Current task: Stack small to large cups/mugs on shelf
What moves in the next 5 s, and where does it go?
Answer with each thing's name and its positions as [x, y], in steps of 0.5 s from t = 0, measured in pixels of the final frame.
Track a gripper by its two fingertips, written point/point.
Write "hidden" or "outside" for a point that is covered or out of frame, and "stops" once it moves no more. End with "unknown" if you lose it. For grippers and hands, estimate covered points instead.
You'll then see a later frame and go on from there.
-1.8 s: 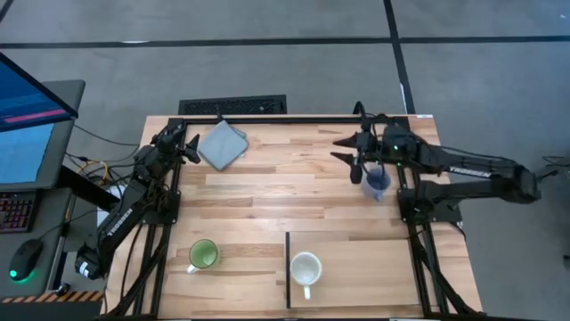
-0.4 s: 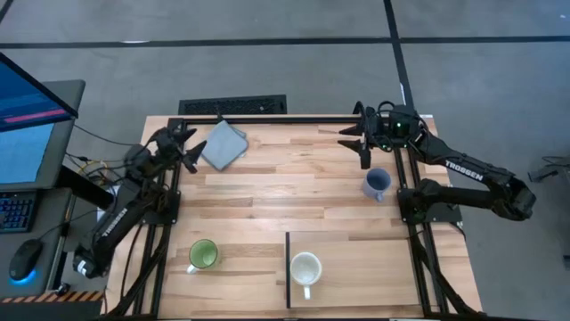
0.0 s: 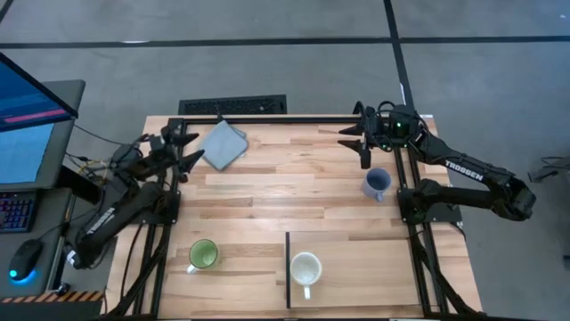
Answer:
robot's left gripper: [199, 134]/[204, 150] [197, 141]/[204, 156] [189, 155]/[198, 169] [196, 182]/[202, 197] [182, 210]/[193, 223] [174, 231]/[188, 244] [180, 261]/[194, 273] [181, 266]/[195, 279] [183, 264]/[199, 276] stops
robot's right gripper: [338, 142]/[339, 132] [334, 144]/[335, 135] [332, 141]/[333, 131] [332, 141]/[333, 131] [332, 141]/[333, 131] [332, 142]/[333, 132] [332, 144]/[333, 135] [332, 148]/[332, 138] stops

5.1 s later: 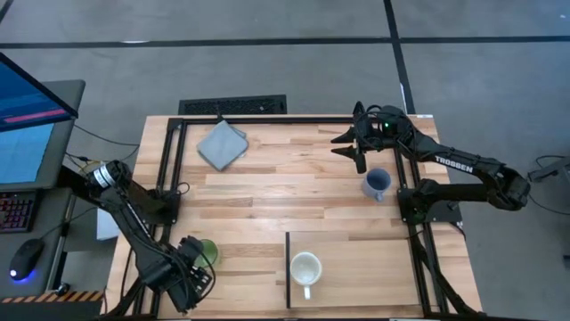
green mug with white handle: [204, 255] [204, 255] [204, 255] [204, 255] [204, 255] [204, 254] [204, 253] [206, 251] [209, 248] [218, 236] [232, 219]
robot's left gripper: [181, 261]/[197, 272] [185, 263]/[201, 274] [184, 264]/[199, 276] [185, 260]/[201, 271] [187, 260]/[203, 270] [188, 261]/[200, 269] [192, 262]/[200, 268] [194, 263]/[199, 267] [198, 261]/[201, 263] [208, 247]/[211, 250] [221, 231]/[223, 233]
robot's right gripper: [331, 151]/[331, 141] [331, 151]/[331, 142] [331, 153]/[331, 144] [330, 158]/[329, 148] [330, 158]/[329, 148] [330, 158]/[329, 148] [330, 158]/[329, 148] [330, 159]/[329, 150] [330, 159]/[329, 149] [330, 160]/[329, 150] [329, 164]/[328, 154]

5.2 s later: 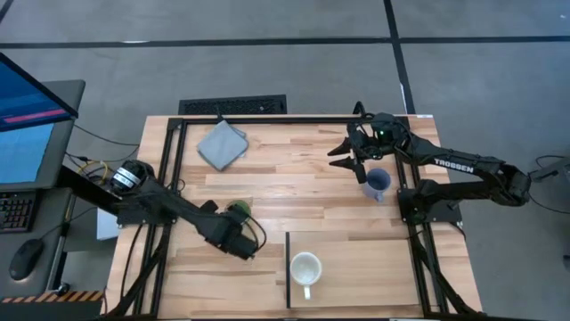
green mug with white handle: [238, 212] [260, 193] [287, 177] [297, 169] [300, 177] [302, 182] [301, 184] stops
robot's left gripper: [226, 223]/[227, 225] [247, 202]/[249, 204] [273, 182]/[274, 185] [283, 171]/[284, 174] [290, 179]/[290, 182] [290, 184]/[291, 186] [289, 185]/[290, 188] [289, 186]/[290, 191] [289, 186]/[290, 191] [289, 188]/[291, 195] [285, 183]/[289, 196]

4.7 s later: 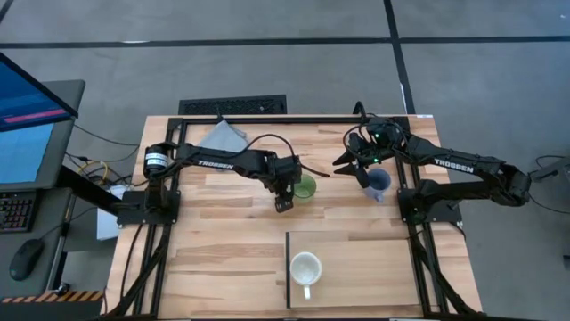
robot's left gripper: [288, 187]/[291, 198] [281, 184]/[285, 197] [279, 179]/[282, 192] [267, 163]/[272, 178] [240, 147]/[249, 163] [231, 167]/[237, 183] [227, 173]/[232, 188] stops
robot's right gripper: [334, 172]/[333, 164] [334, 172]/[333, 164] [335, 173]/[333, 165] [334, 173]/[333, 165] [334, 173]/[333, 165] [334, 175]/[333, 167] [332, 182]/[329, 173] [332, 190]/[329, 181] [327, 184]/[326, 172] [327, 187]/[326, 169] [325, 179]/[326, 162]

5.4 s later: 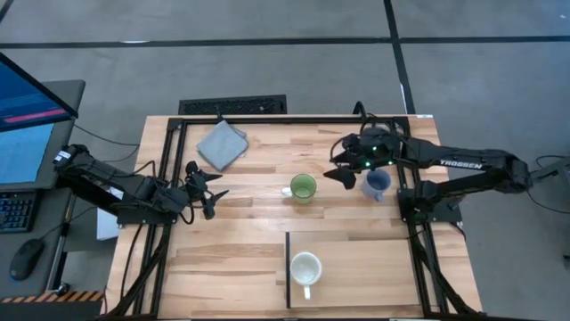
robot's right gripper: [324, 174]/[330, 160] [307, 185]/[318, 172] [308, 183]/[323, 171] [308, 182]/[325, 172] [307, 187]/[324, 178] [304, 185]/[322, 177] [300, 183]/[317, 176] [300, 185]/[317, 178] [308, 187]/[322, 181] [308, 188]/[322, 183] [305, 189]/[318, 184]

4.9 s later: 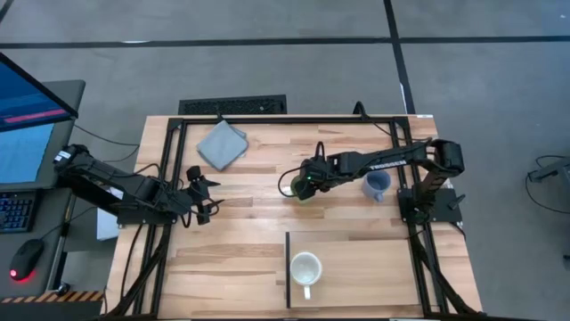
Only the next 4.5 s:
green mug with white handle: [302, 188] [303, 189] [305, 191] [305, 192] [314, 187] [330, 189] [350, 183] [363, 167] [366, 189] [366, 226]
robot's right gripper: [306, 190]/[319, 184] [307, 189]/[317, 185] [311, 189]/[313, 187] [312, 188]/[313, 188] [319, 180]/[320, 179] [336, 175]/[337, 173] [351, 167]/[352, 165] [368, 152]/[369, 151] [367, 177]/[367, 175] [362, 211]/[362, 210]

